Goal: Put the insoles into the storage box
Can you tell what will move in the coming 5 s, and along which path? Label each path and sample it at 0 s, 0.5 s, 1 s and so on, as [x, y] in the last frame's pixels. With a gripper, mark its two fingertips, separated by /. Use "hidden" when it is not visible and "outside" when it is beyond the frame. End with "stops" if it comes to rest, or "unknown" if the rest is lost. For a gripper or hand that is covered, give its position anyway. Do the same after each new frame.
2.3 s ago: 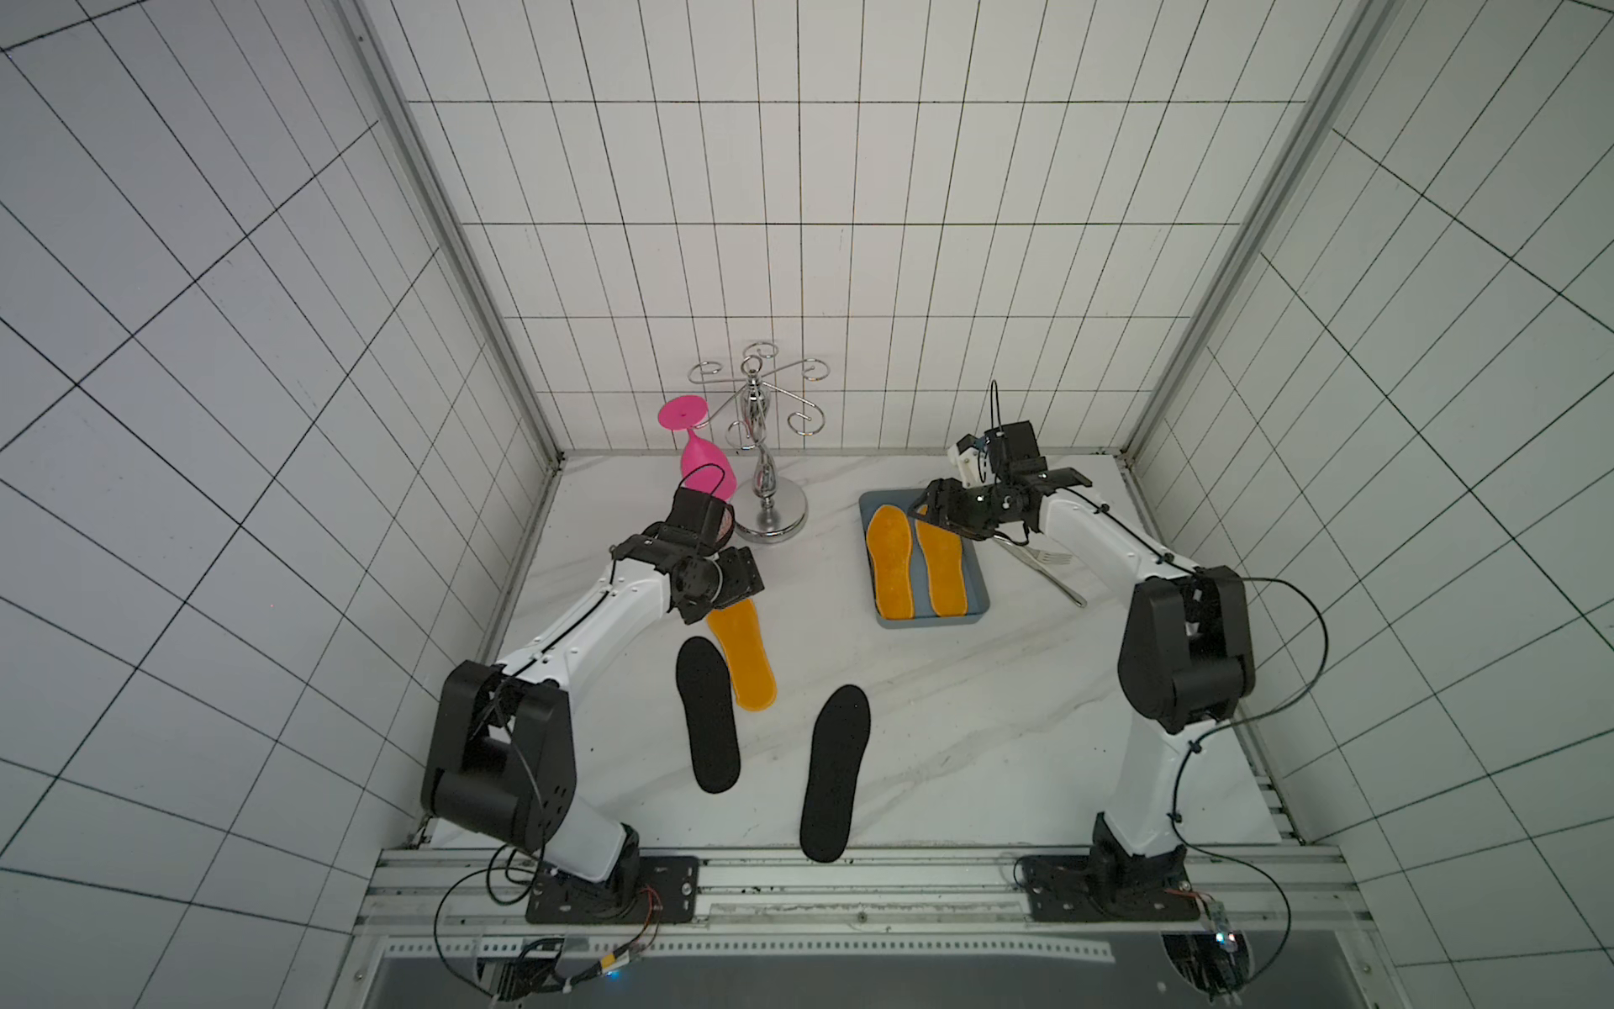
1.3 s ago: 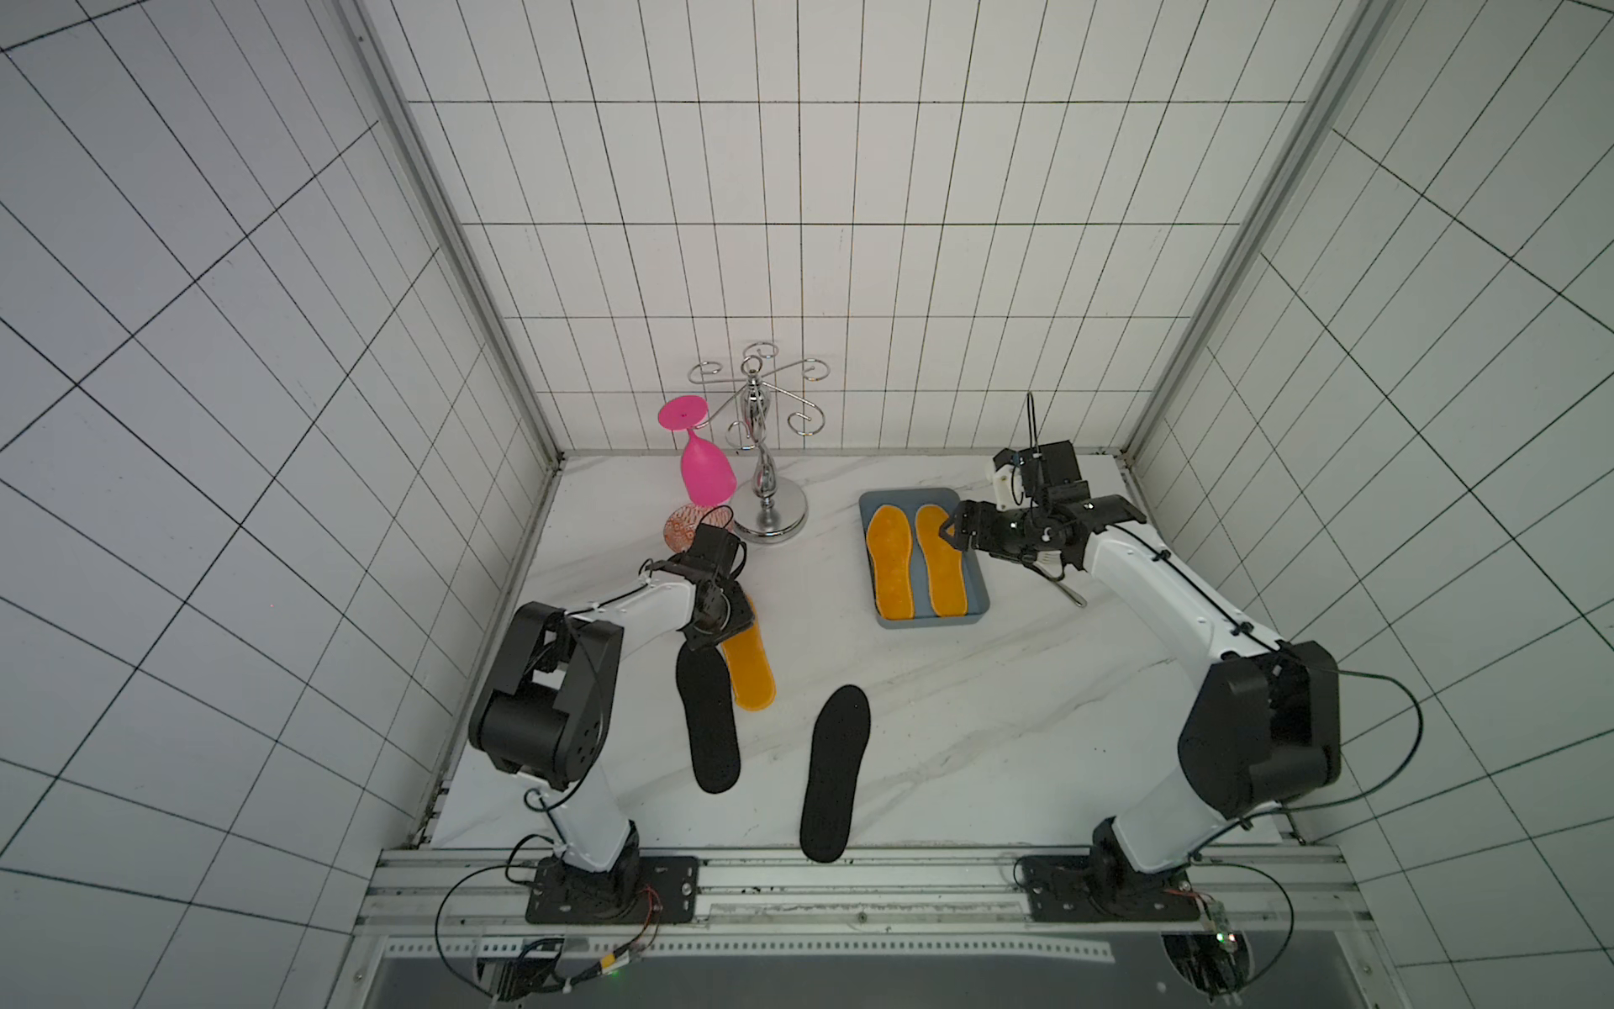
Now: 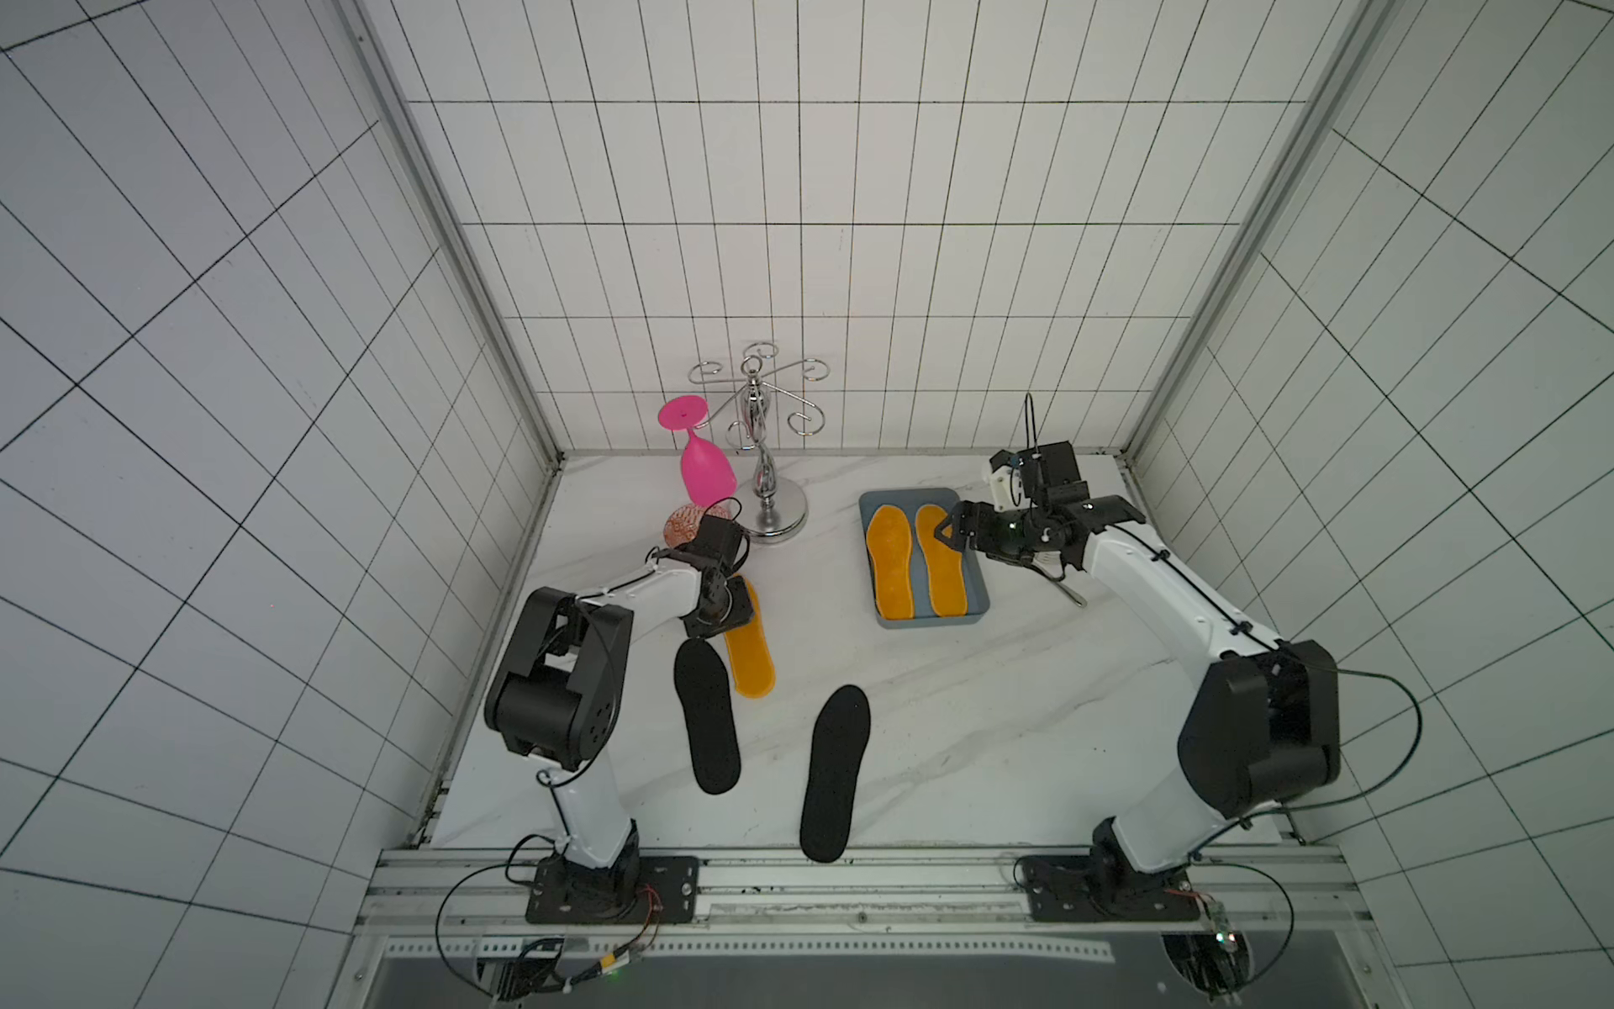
orange insole: [746, 636] [756, 625] [760, 617] [781, 603] [809, 591] [812, 589] [813, 584] [815, 575] [817, 556] [817, 548] [859, 547]
robot's left gripper: [721, 627]/[741, 620] [743, 616]/[744, 616] [747, 624]/[747, 623] [768, 582]/[769, 582] [797, 578]/[798, 578] [799, 575]/[799, 575] [799, 573]/[800, 573] [768, 562]/[793, 551] [794, 559]/[806, 549] [804, 549]/[805, 548] [847, 552]/[848, 551]
robot's right gripper: [937, 533]/[978, 544] [927, 545]/[968, 556] [916, 547]/[954, 558] [857, 558]/[884, 568] [830, 572]/[853, 580] [827, 572]/[839, 577] [817, 568]/[821, 570] [823, 555]/[824, 556] [826, 534]/[827, 535] [828, 529]/[829, 531] [916, 519]/[941, 534]

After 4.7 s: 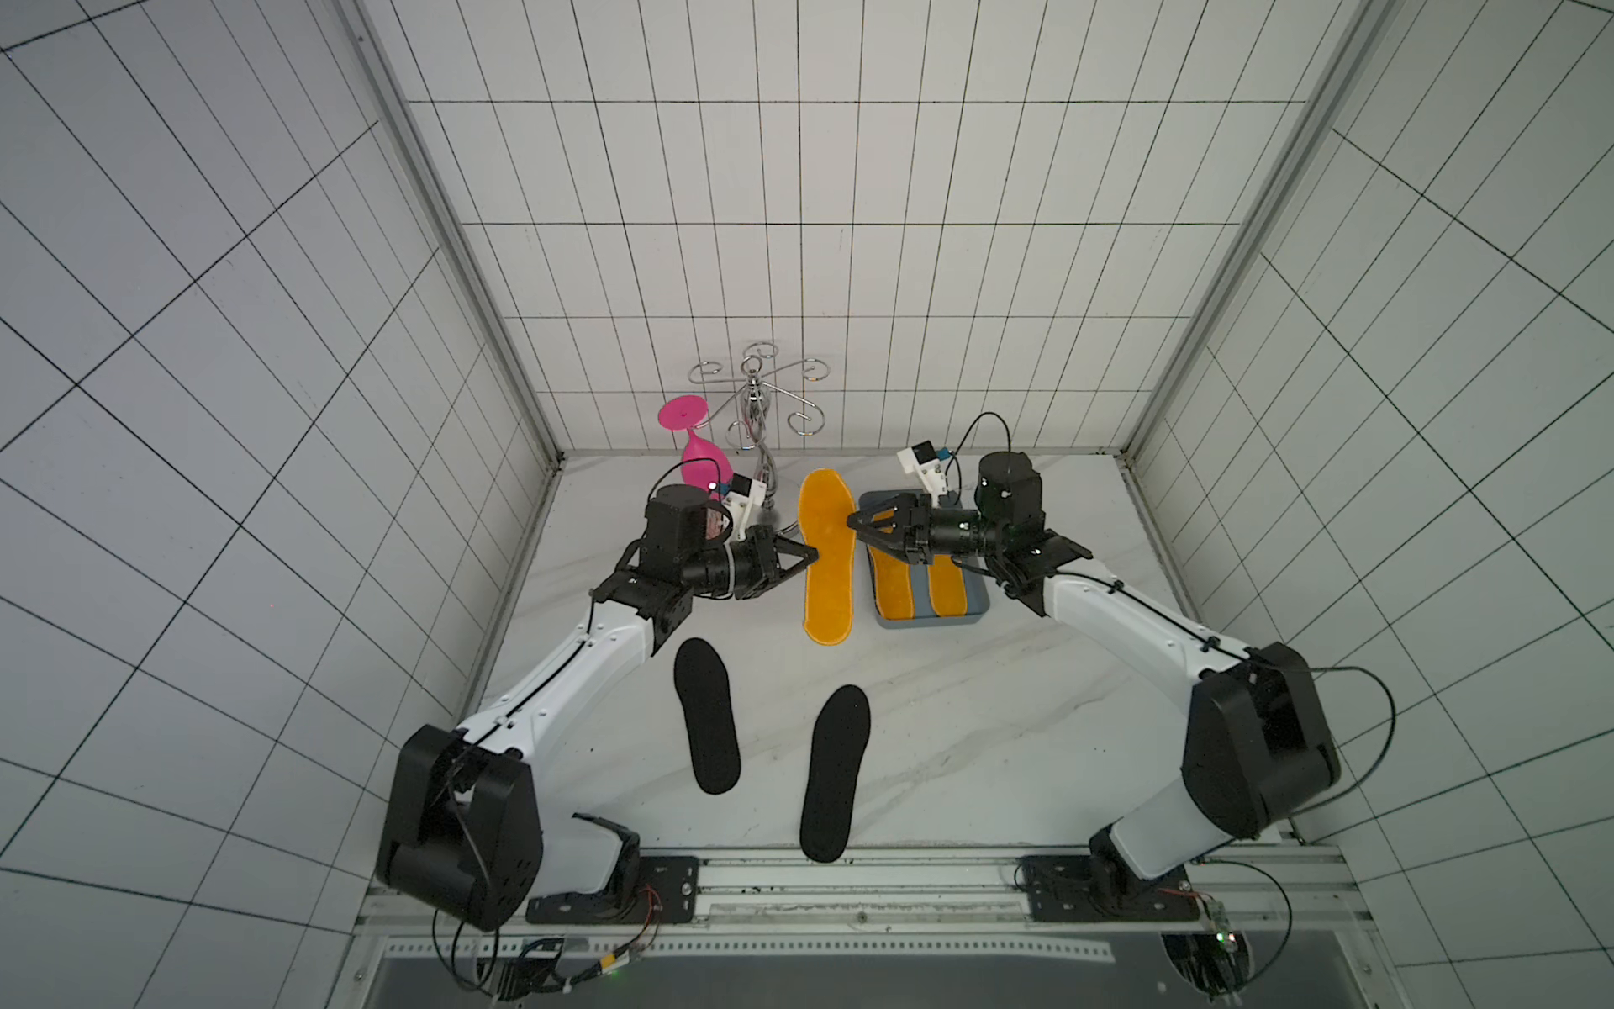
orange insole: [827, 552] [888, 542] [931, 537] [941, 546] stops
robot's left gripper: [816, 555]/[816, 554] [882, 542]/[883, 541] [926, 535]/[927, 534] [942, 539]/[943, 539] [943, 551]/[943, 551] [932, 562]/[947, 554] [929, 540]/[953, 530] [874, 551]/[908, 547] [812, 697]/[848, 697] [801, 741]/[830, 741] [836, 740]/[845, 740]
robot's right gripper: [850, 518]/[857, 530] [963, 534]/[999, 551] [991, 549]/[1037, 567] [997, 551]/[1044, 569] [994, 555]/[1040, 573] [991, 557]/[1037, 575] [990, 557]/[1036, 575] [990, 556]/[1035, 574] [962, 578]/[1014, 592] [950, 607]/[1004, 616] [954, 617]/[1009, 626]

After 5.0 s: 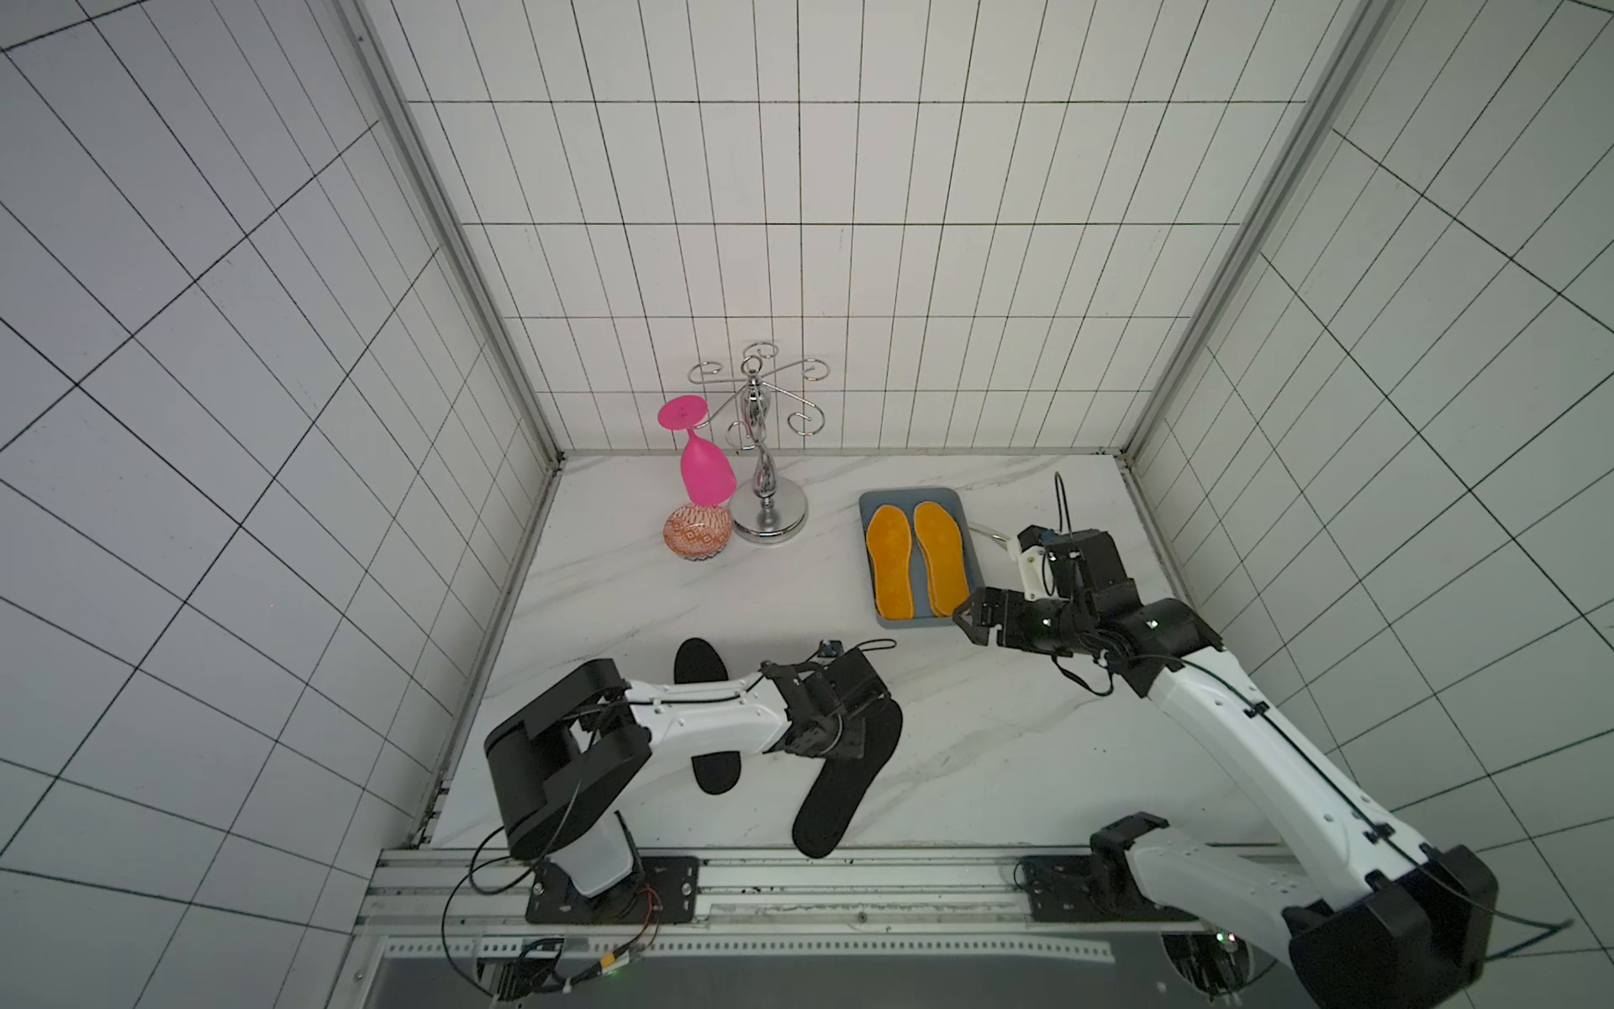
black insole: [850, 774] [857, 779] [837, 749] [815, 715] [810, 706] [812, 706] [812, 702] [810, 689] [841, 652] [869, 633] [878, 636]
robot's left gripper: [834, 740]/[845, 740] [838, 742]/[839, 742] [816, 707]/[817, 707] [803, 671]/[804, 671] [778, 698]/[806, 694] [780, 705]/[808, 702] [795, 701]/[797, 701] [790, 685]/[790, 684] [814, 643]/[815, 642] [849, 622]/[849, 622] [841, 625]/[864, 619]
robot's right gripper: [954, 616]/[1008, 625] [955, 622]/[1010, 630] [950, 626]/[1001, 636] [930, 625]/[971, 639] [926, 623]/[966, 637] [921, 625]/[961, 640] [919, 620]/[958, 636] [917, 621]/[955, 637] [899, 609]/[928, 625] [890, 604]/[900, 612] [887, 606]/[888, 607]

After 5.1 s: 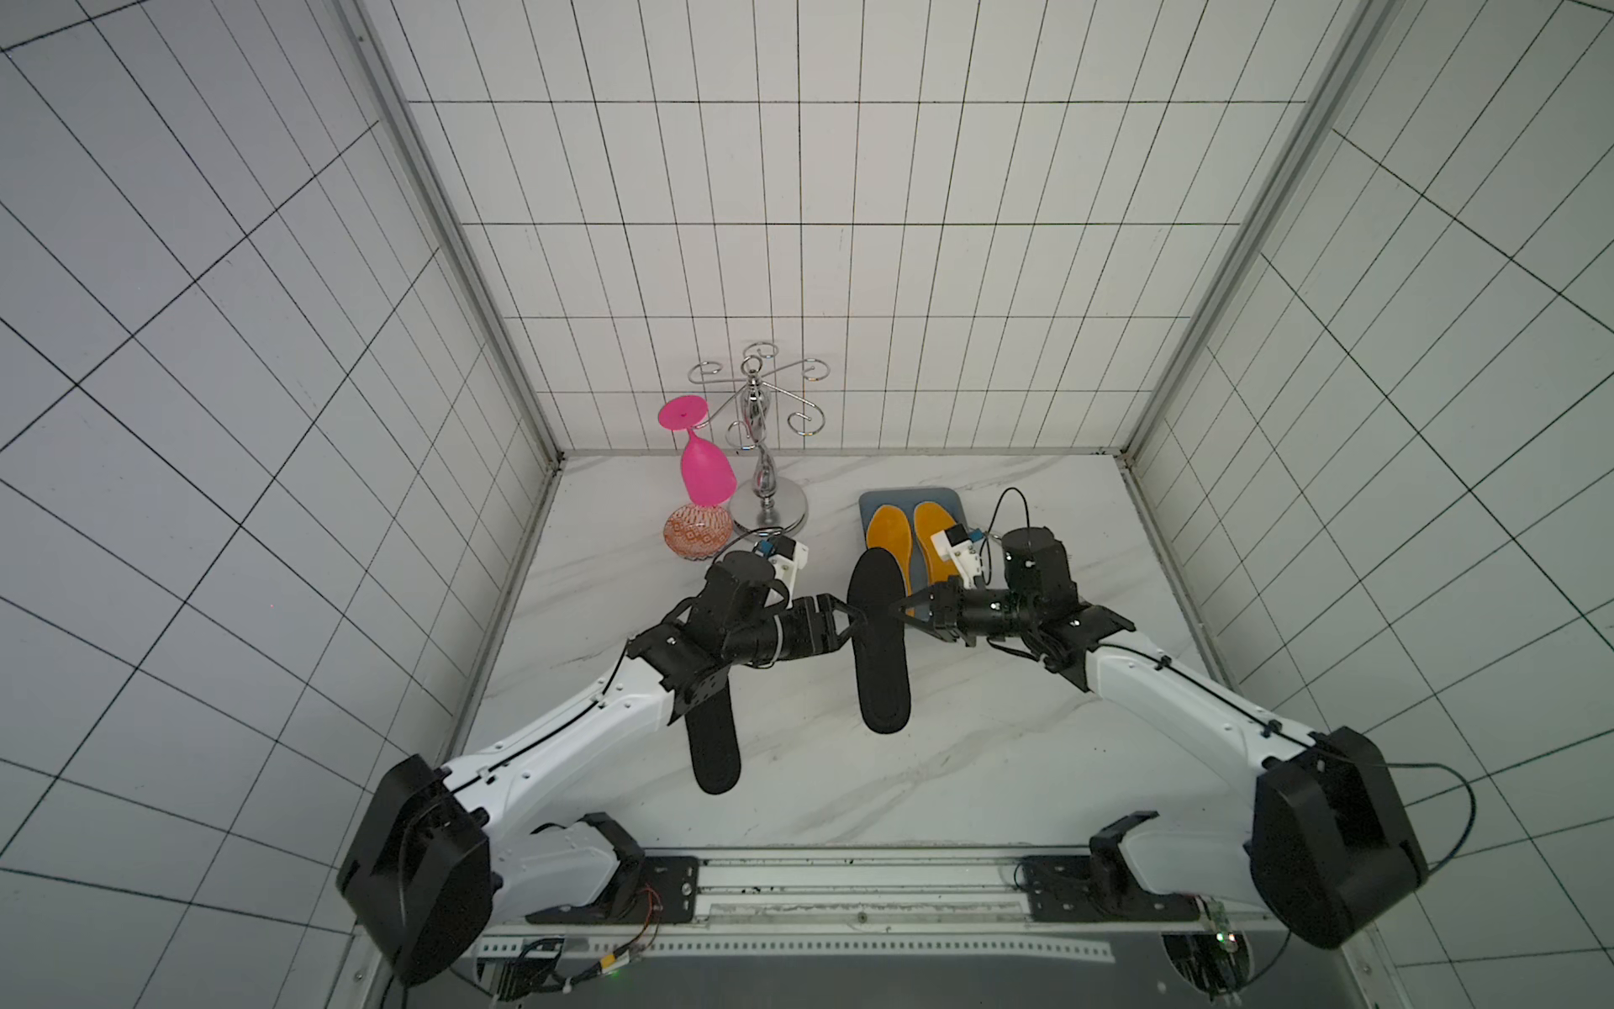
black insole: [878, 638] [910, 593] [905, 547] [890, 535] [890, 552] stops
black insole: [709, 714] [709, 714] [709, 714] [709, 714] [709, 714] [709, 714] [709, 714] [709, 714] [717, 710] [733, 701] [743, 694]
robot's left gripper: [829, 625]/[863, 617] [785, 603]/[835, 597] [756, 598]/[806, 587] [745, 600]/[794, 588] [745, 608]/[795, 595] [736, 618]/[787, 604] [682, 651]/[734, 629] [661, 701]/[692, 680] [687, 703]/[699, 693] [714, 686]/[715, 685] [717, 670]/[718, 670]
robot's right gripper: [889, 610]/[890, 611] [919, 569]/[920, 570] [914, 527]/[916, 528] [903, 516]/[904, 517] [903, 535]/[904, 536] [895, 541]/[907, 549] [904, 519]/[930, 530] [921, 506]/[952, 516] [925, 555]/[959, 562] stops

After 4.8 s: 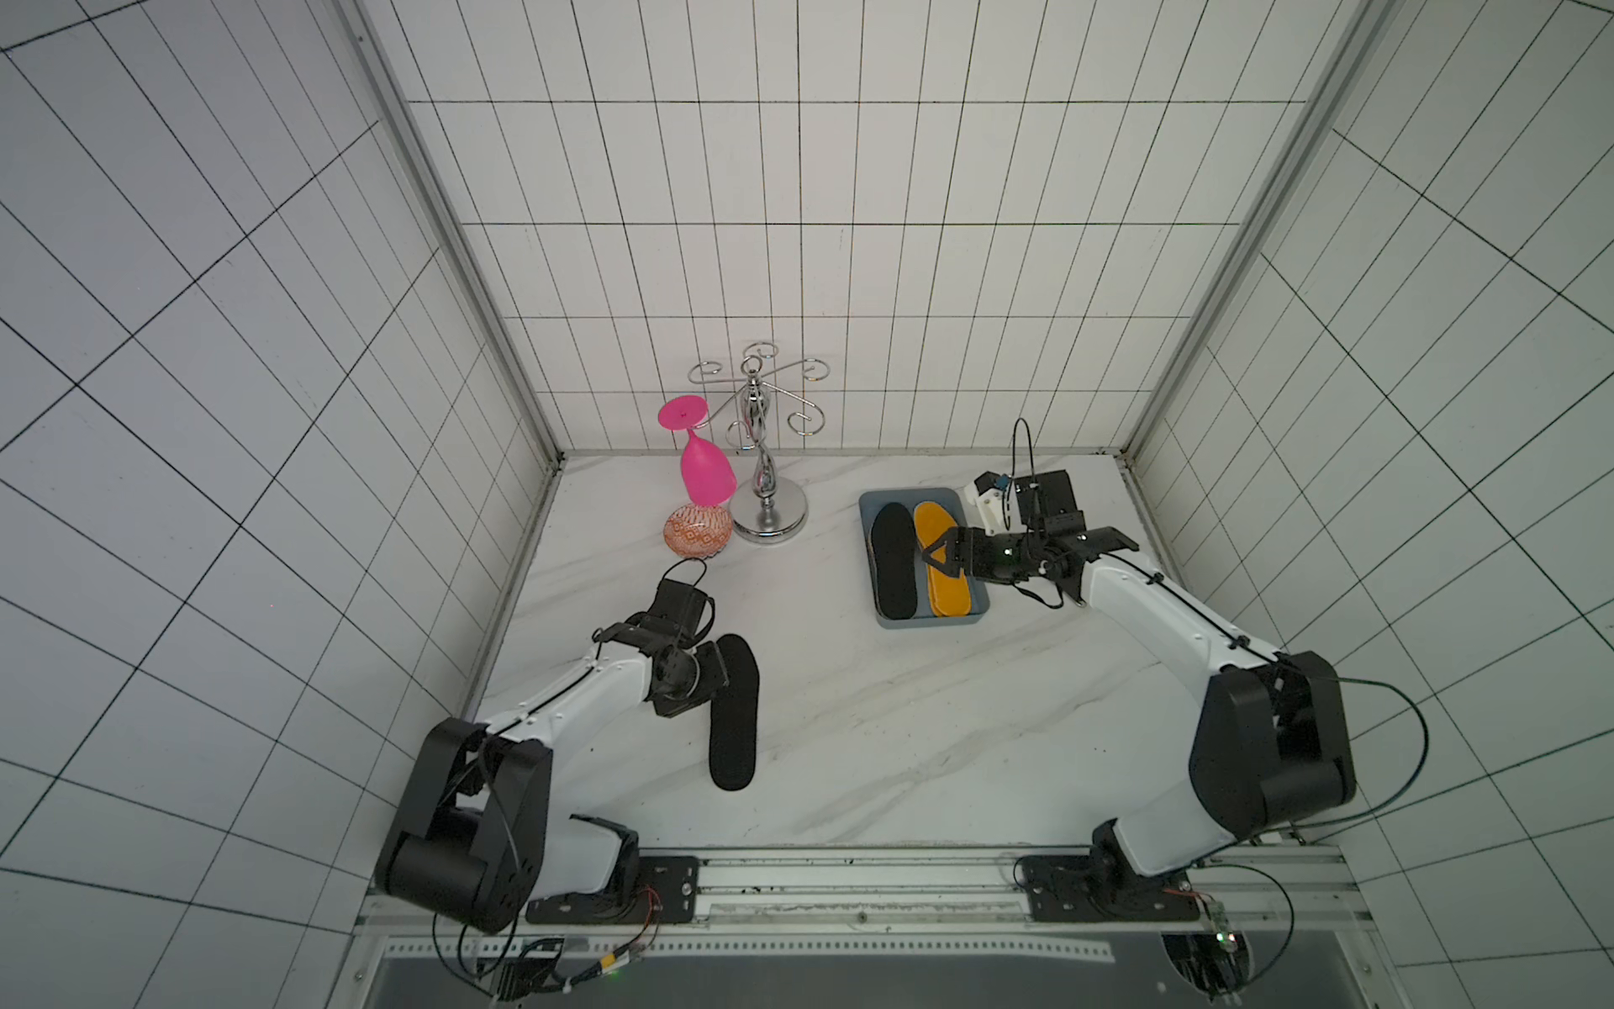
black insole: [734, 709] [762, 664] [812, 619] [852, 597] [872, 591] [877, 594] [883, 591] [894, 579] [912, 559] [933, 546] [942, 547]
robot's left gripper: [711, 690]/[712, 690] [730, 660]/[730, 660] [786, 599]/[787, 599] [839, 576]/[839, 575] [841, 575]/[848, 570] [850, 580]/[866, 570] [865, 585]/[878, 579] [874, 587]/[875, 587] [892, 565]/[892, 564] [925, 545]/[925, 544] [933, 548]/[933, 548]
robot's right gripper: [922, 556]/[956, 562] [899, 570]/[930, 578] [889, 575]/[916, 585] [879, 575]/[891, 581] [883, 581]/[885, 582] [892, 584]/[893, 585] [900, 579]/[901, 580] [901, 571]/[904, 573] [941, 572]/[972, 582] [999, 587]/[1052, 601] [1009, 594]/[1067, 609]

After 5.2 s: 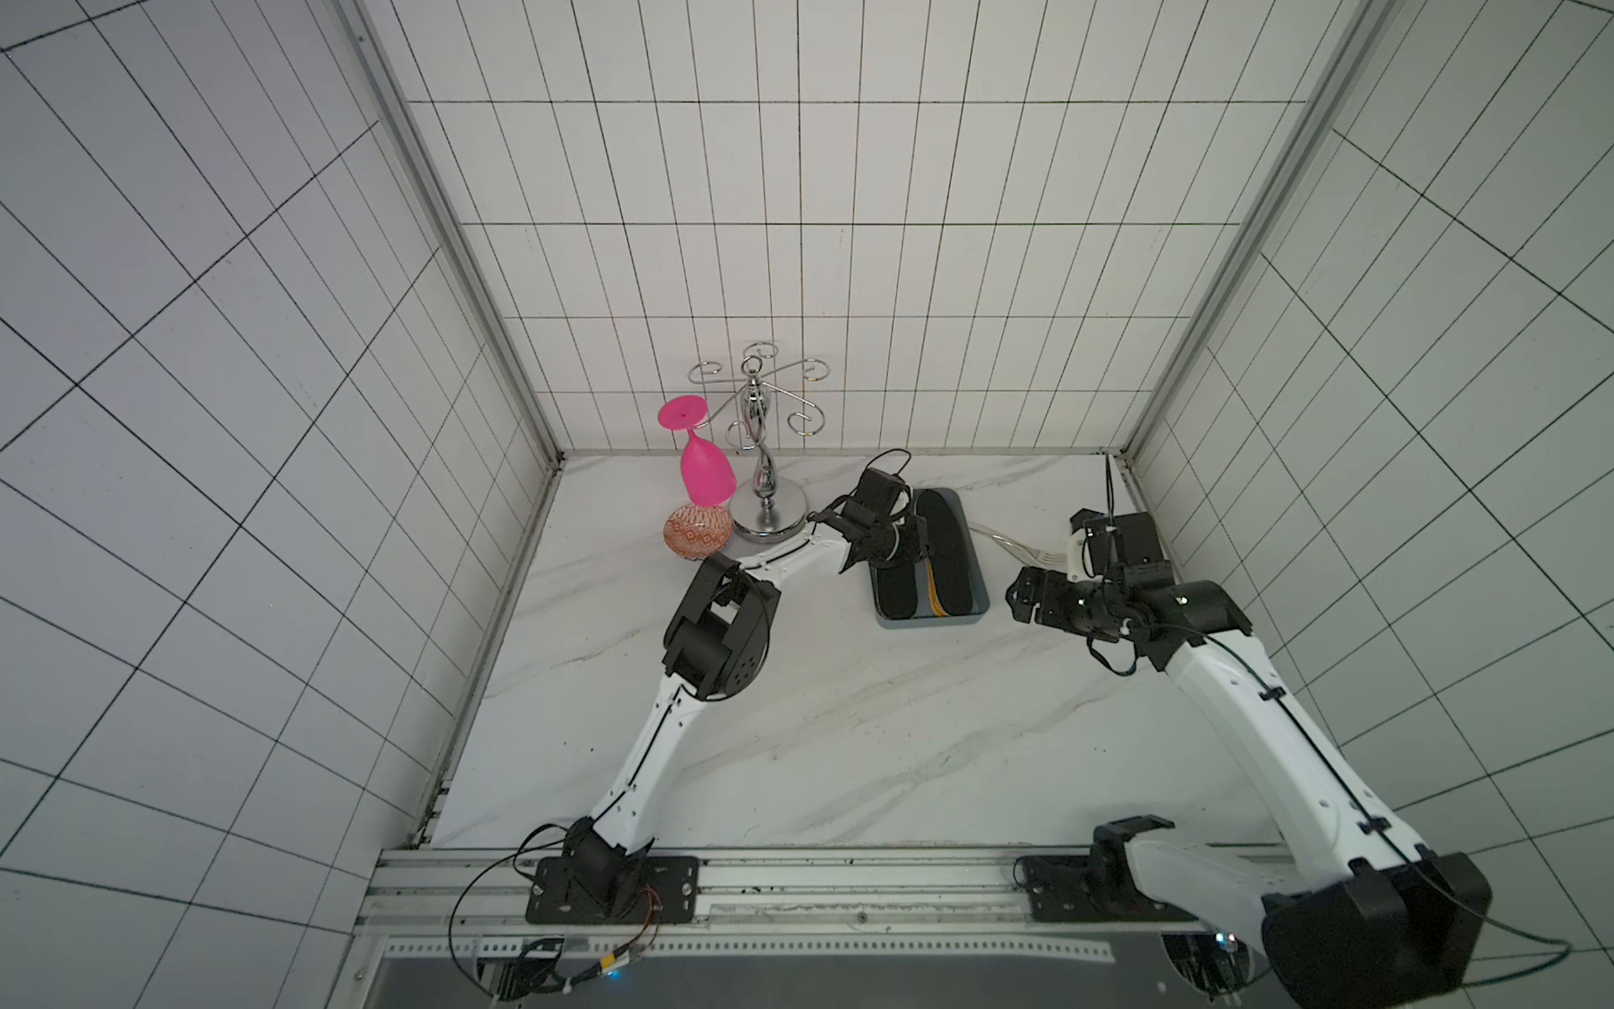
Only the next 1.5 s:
robot's left gripper: [935, 551]/[936, 551] [927, 557]/[948, 552] [919, 525]/[950, 522] [730, 588]/[784, 587]
robot's right gripper: [1009, 595]/[1067, 609] [1009, 596]/[1068, 610] [1009, 594]/[1070, 605] [1023, 557]/[1084, 574]

